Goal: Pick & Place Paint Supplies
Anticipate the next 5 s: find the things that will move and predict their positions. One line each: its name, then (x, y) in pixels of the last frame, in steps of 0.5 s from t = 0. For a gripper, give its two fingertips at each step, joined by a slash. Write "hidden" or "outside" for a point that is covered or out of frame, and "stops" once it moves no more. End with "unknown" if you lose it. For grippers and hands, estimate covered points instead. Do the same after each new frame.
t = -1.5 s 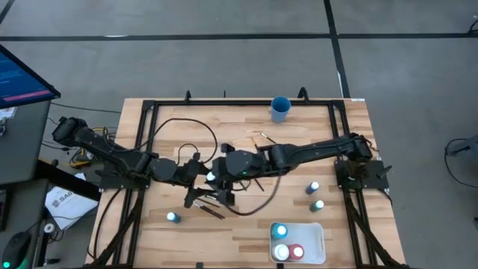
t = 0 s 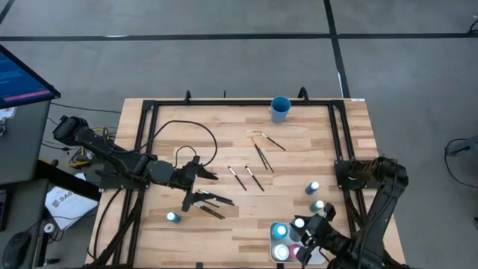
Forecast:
large dark teal paint bottle: (297, 226) (296, 228) (294, 231) (294, 233) (294, 235) stops
robot's left gripper: (218, 180)/(216, 196) (219, 179)/(216, 196) (219, 178)/(217, 194) (219, 176)/(217, 193) (219, 176)/(217, 193) (216, 181)/(212, 198) (179, 208)/(172, 222) (170, 218)/(163, 233) (174, 210)/(169, 225) (173, 211)/(168, 226) (164, 210)/(171, 220)
robot's right gripper: (291, 223)/(294, 217) (287, 227)/(291, 221) (287, 227)/(291, 222) (287, 227)/(291, 222) (286, 228)/(290, 222) (287, 226)/(295, 216) (290, 207)/(297, 195) (283, 195)/(290, 183) (281, 196)/(289, 185) (281, 196)/(289, 185) (279, 192)/(288, 182)

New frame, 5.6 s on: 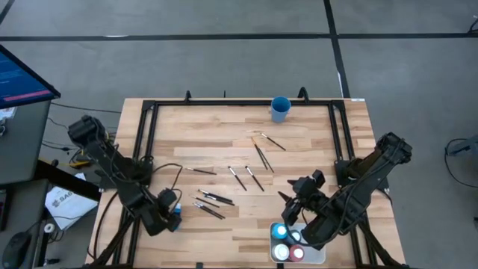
small light blue paint bottle: (176, 217) (173, 215) (177, 212) (191, 204) (209, 188) (220, 185) (223, 184) stops
robot's left gripper: (168, 214)/(178, 222) (168, 213)/(178, 220) (172, 217)/(177, 220) (196, 201)/(197, 206) (215, 181)/(216, 188) (226, 181)/(226, 187) stops
robot's right gripper: (279, 192)/(287, 181) (277, 194)/(286, 184) (276, 193)/(284, 183) (252, 192)/(258, 180) (230, 178)/(234, 166) (230, 180)/(231, 166) (230, 177)/(230, 163) (225, 184)/(224, 171) (225, 184)/(225, 173) stops

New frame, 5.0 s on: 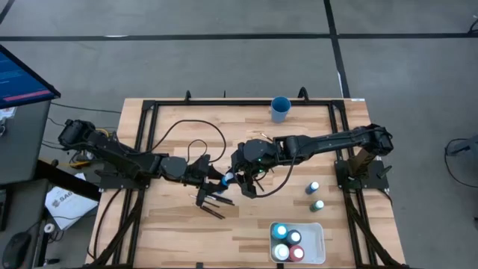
small light blue paint bottle: (225, 183) (234, 182) (263, 194) (302, 217) (317, 236) (313, 245) stops
robot's left gripper: (229, 178)/(229, 186) (228, 183)/(227, 193) (224, 194)/(221, 204) (217, 188)/(213, 197) (216, 184)/(213, 193) stops
robot's right gripper: (227, 181)/(227, 175) (232, 181)/(232, 175) (263, 191)/(263, 185) (307, 215)/(309, 208) (318, 237)/(321, 231) (311, 250)/(314, 244) (313, 250)/(317, 244) (313, 251)/(318, 243) (315, 227)/(324, 216) (321, 201)/(333, 194) (315, 207)/(326, 201)

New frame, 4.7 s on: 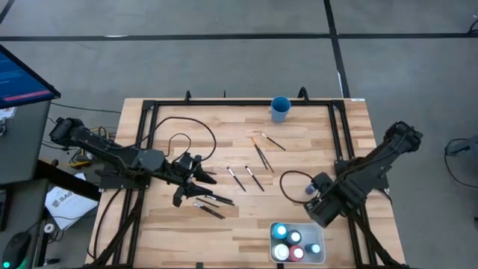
robot's right gripper: (317, 204)/(329, 197) (314, 208)/(325, 202) (313, 208)/(322, 203) (315, 208)/(320, 205) (316, 219)/(320, 214) (319, 231)/(323, 227) (313, 236)/(317, 231) (312, 239)/(319, 231) (318, 206)/(327, 199) (312, 187)/(323, 180) (309, 187)/(319, 181)

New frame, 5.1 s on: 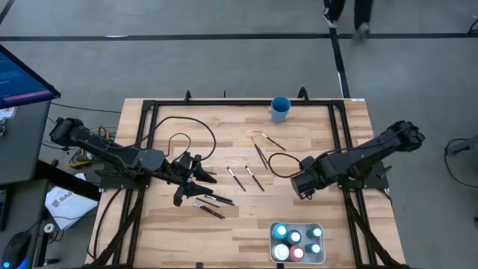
robot's left gripper: (217, 183)/(213, 191) (217, 183)/(213, 191) (217, 182)/(213, 191) (217, 182)/(213, 191) (217, 183)/(213, 191) (217, 182)/(213, 191) (217, 181)/(214, 190) (217, 181)/(214, 190) (217, 180)/(214, 189) (215, 176)/(212, 184) (200, 151)/(198, 159)
robot's right gripper: (309, 188)/(320, 182) (310, 190)/(317, 185) (310, 190)/(315, 186) (309, 202)/(313, 198) (322, 225)/(326, 222) (315, 235)/(320, 231) (310, 240)/(315, 235) (310, 241)/(314, 235) (309, 241)/(315, 233) (307, 224)/(313, 215) (289, 176)/(293, 170)

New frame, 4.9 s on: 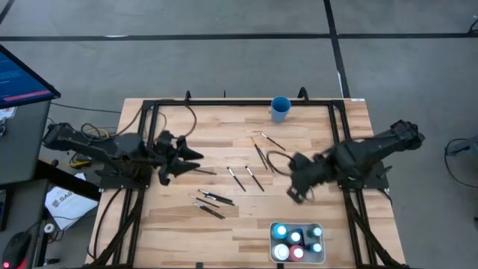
thin black paintbrush: (273, 141) (273, 141) (273, 141) hidden hidden hidden hidden hidden (288, 120) stops
robot's left gripper: (204, 155)/(200, 163) (195, 144)/(191, 151) (195, 130)/(192, 136) (193, 123)/(191, 128) (192, 124)/(190, 129) (193, 123)/(190, 128) (196, 122)/(196, 126) (229, 127)/(229, 127) (254, 126)/(256, 131) (266, 124)/(271, 132) (270, 122)/(275, 129)
robot's right gripper: (293, 186)/(298, 179) (278, 156)/(284, 148) (270, 146)/(274, 138) (268, 148)/(272, 142) (267, 146)/(269, 143) (268, 139)/(270, 136) (281, 137)/(281, 137) (294, 128)/(294, 128) (300, 127)/(300, 127) (301, 130)/(301, 130) (302, 136)/(302, 136)

